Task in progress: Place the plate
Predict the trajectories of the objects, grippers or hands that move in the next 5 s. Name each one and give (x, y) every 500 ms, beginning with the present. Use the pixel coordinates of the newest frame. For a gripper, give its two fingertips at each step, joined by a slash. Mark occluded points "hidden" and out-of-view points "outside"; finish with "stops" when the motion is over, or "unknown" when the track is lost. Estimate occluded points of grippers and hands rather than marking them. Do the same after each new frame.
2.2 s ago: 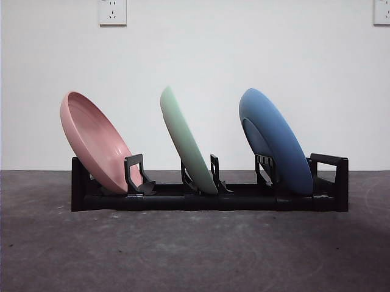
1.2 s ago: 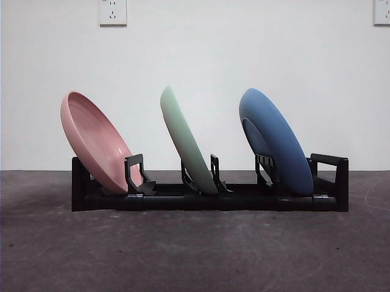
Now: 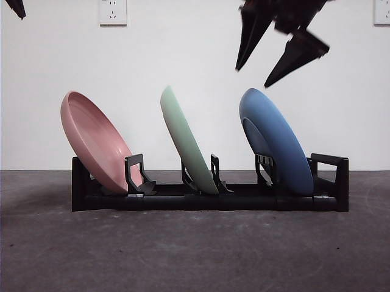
blue plate: (276, 142) (276, 140) (267, 76) (283, 29) (263, 53) (222, 118) (200, 213) (203, 231) (195, 240) stops
left gripper: (0, 24)/(23, 18) (0, 24)/(23, 18) (0, 24)/(25, 18) (0, 24)/(25, 18) (0, 23)/(26, 17) (0, 23)/(27, 17) (0, 23)/(27, 17) (0, 23)/(27, 16) outside (20, 23)/(63, 1) (38, 49)/(83, 46)
right gripper: (237, 70)/(265, 87) (242, 97)/(251, 95) (237, 30)/(245, 27) outside outside (189, 118)/(194, 105) (160, 234)/(165, 219) (145, 252)/(162, 231) (64, 224)/(131, 187) (277, 13)/(301, 16) (325, 19)/(351, 26)

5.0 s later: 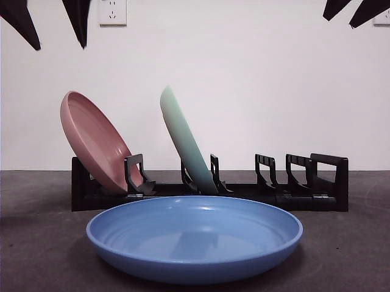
pink plate: (101, 144) (101, 144) (101, 142) (99, 95) (91, 74) (68, 37) (47, 78) (34, 137) (66, 162) (131, 200) (187, 222)
left gripper: (38, 50)/(83, 48) (62, 93)/(99, 95) (68, 98)/(82, 105) (58, 57)/(69, 67) (45, 35)/(54, 46) outside outside outside outside (29, 177)/(41, 180) (81, 208)/(101, 211)
right gripper: (326, 19)/(352, 27) (327, 20)/(353, 28) (330, 23)/(356, 30) (333, 26)/(359, 33) (337, 29)/(363, 36) (339, 30)/(366, 38) (340, 31)/(367, 39) (342, 32)/(368, 40) (344, 33)/(370, 41) stops

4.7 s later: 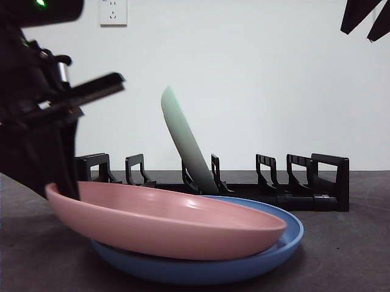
blue plate: (195, 240) (187, 238) (172, 236) (168, 240) stops
pink plate: (166, 220) (185, 218) (171, 213) (166, 221) (165, 225) stops
green plate: (188, 141) (188, 141) (188, 141) (188, 141) (188, 141) (188, 141) (188, 141) (188, 141) (188, 138) (178, 98) (199, 41)
left gripper: (56, 202)/(78, 204) (81, 214)/(109, 216) (64, 220)/(113, 216) (52, 210)/(106, 204) (38, 164)/(89, 162) outside outside outside outside outside outside
right gripper: (344, 33)/(370, 41) (345, 34)/(372, 42) (346, 35)/(373, 43) (347, 35)/(373, 43) (344, 34)/(371, 43) (292, 37)/(319, 53) (204, 45)/(230, 65) (160, 72)/(179, 82) (159, 90)/(168, 91) (155, 45)/(163, 44) outside

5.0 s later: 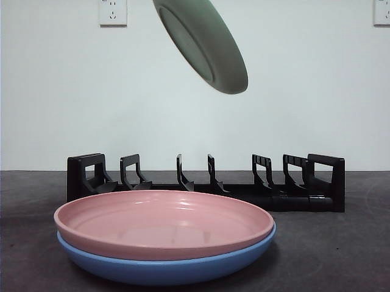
green plate: (200, 38) (210, 93) (176, 166) (147, 213) (158, 219) (164, 218) stops
right gripper: outside (168, 41)/(176, 36) (129, 150)/(139, 138) (95, 235)/(111, 210) (98, 246)/(134, 190) (185, 78)/(210, 67) (323, 45)/(330, 45) (354, 43)/(358, 43) stops

